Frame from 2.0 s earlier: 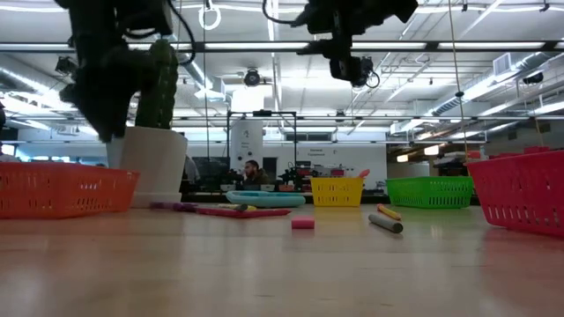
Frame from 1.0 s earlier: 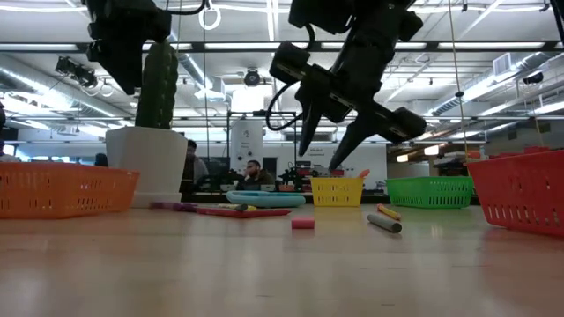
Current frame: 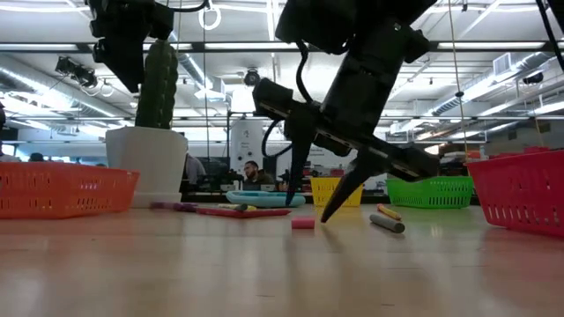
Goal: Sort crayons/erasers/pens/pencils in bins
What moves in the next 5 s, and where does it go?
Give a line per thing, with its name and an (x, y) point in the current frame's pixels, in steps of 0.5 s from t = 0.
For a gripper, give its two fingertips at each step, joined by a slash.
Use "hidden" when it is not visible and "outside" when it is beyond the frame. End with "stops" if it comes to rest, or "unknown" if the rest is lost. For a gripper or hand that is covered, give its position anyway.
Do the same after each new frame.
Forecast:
pink eraser: (302, 224) (302, 224) (302, 224) (302, 224) (302, 224) (303, 224) (304, 224) (303, 219) (293, 196) (284, 173) hidden
robot's left gripper: (136, 93)/(142, 84) (132, 92)/(137, 84) (133, 92)/(140, 83) (133, 90)/(139, 81) (126, 78)/(133, 66) (125, 76)/(133, 64) (122, 74)/(129, 61) (120, 72)/(126, 59) (120, 72)/(126, 59) (124, 71)/(129, 58) (175, 25)/(169, 6)
robot's right gripper: (289, 203)/(322, 219) (273, 175)/(304, 195) (226, 81)/(247, 103) (217, 63)/(236, 81) (219, 125)/(241, 136) (276, 201)/(311, 203) (291, 214)/(327, 213) (294, 225)/(327, 224) (299, 224)/(317, 224) (275, 173)/(292, 176) (247, 1)/(257, 15)

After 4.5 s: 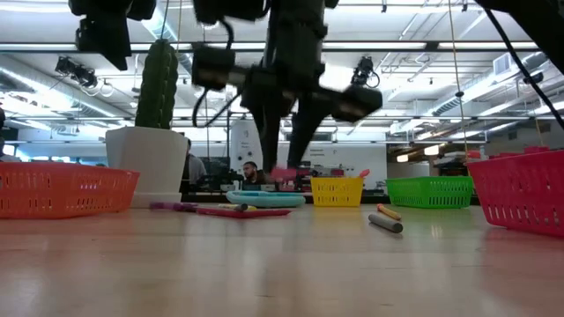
pink eraser: (284, 173) hidden hidden hidden hidden hidden hidden hidden hidden (130, 77) (110, 105)
robot's left gripper: (124, 71)/(129, 58) (175, 25)/(169, 6) outside outside outside outside outside outside outside (149, 53)/(147, 51) (89, 112)/(89, 110)
robot's right gripper: (275, 173)/(292, 176) (247, 1)/(257, 15) outside outside outside outside outside outside outside outside outside

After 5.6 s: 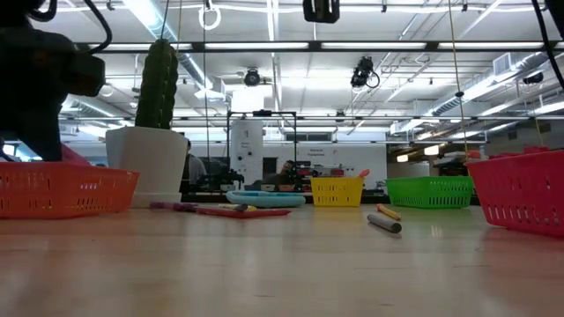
robot's left gripper: (59, 161)/(60, 159) (45, 171)/(46, 170) (57, 173)/(59, 172) (70, 187)/(73, 186) (66, 204)/(70, 204) (56, 202)/(75, 201) (59, 187)/(77, 188) (54, 186)/(68, 188) (60, 189)/(72, 191) (51, 188)/(60, 190) (95, 161)/(101, 161)
robot's right gripper: outside outside outside outside outside/(283, 1) outside/(283, 10) stops

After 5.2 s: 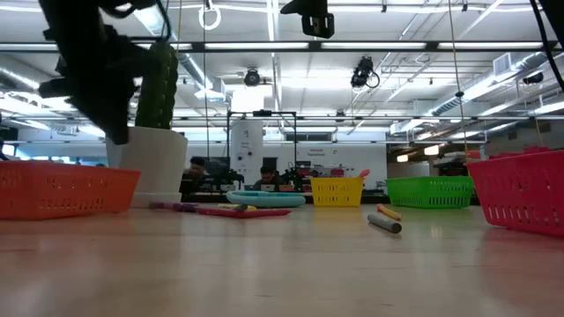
robot's left gripper: (119, 145)/(124, 145) (175, 158)/(176, 158) (158, 195)/(158, 196) (137, 196)/(138, 197) (137, 195)/(138, 196) (192, 151)/(193, 150) (183, 83)/(183, 81) (163, 32)/(163, 29) (146, 8)/(146, 6) (144, 11)/(143, 6) (147, 17)/(148, 8)
robot's right gripper: outside/(283, 10) outside/(311, 26) outside/(313, 25) outside/(310, 25) (305, 8)/(310, 32) (303, 31)/(309, 49) (281, 29)/(295, 47) (242, 76)/(261, 96) (246, 79)/(265, 97) (341, 123)/(368, 133) (349, 146)/(385, 156)

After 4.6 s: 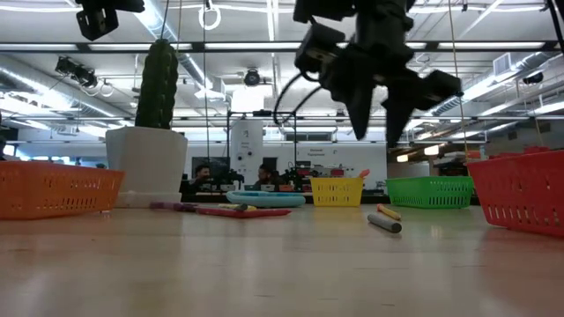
gray crayon: (384, 223) (384, 223) (384, 223) (385, 223) (385, 223) (386, 223) (386, 223) (387, 224) (386, 224) (381, 210) (396, 115)
robot's left gripper: (144, 11)/(143, 7) (147, 17)/(148, 8) (147, 19)/(148, 6) (136, 36)/(136, 24) (135, 37)/(136, 25) (134, 37)/(135, 24) (134, 36)/(135, 25) (134, 36)/(135, 25) (132, 39)/(132, 29) stops
robot's right gripper: (360, 135)/(389, 144) (342, 135)/(378, 147) outside (252, 79)/(283, 90) (350, 168)/(381, 165) (373, 210)/(396, 206) (364, 216)/(385, 213) (369, 227)/(386, 225) (362, 224)/(370, 223) (357, 212)/(365, 212) (368, 126)/(374, 128)

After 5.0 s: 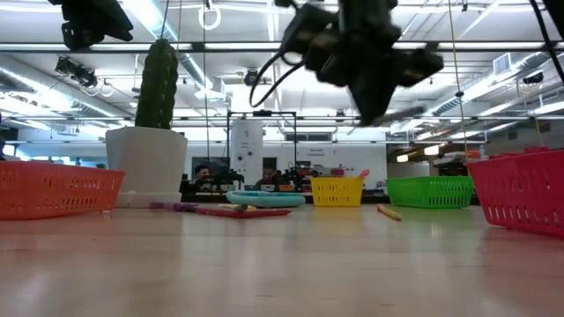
robot's left gripper: (131, 40)/(132, 30) (131, 40)/(132, 30) (131, 40)/(133, 30) (131, 41)/(135, 31) (135, 59)/(140, 49) (115, 77)/(121, 69) (115, 85)/(122, 77) (111, 87)/(118, 79) (95, 82)/(98, 73) (98, 79)/(101, 70) (99, 78)/(102, 69)
robot's right gripper: (368, 126)/(374, 128) (482, 83)/(484, 85) outside outside outside/(555, 198) (549, 120)/(538, 131) (377, 51)/(378, 71) (249, 53)/(254, 67) (238, 142)/(240, 148) (268, 179)/(262, 179) (275, 194)/(269, 192)

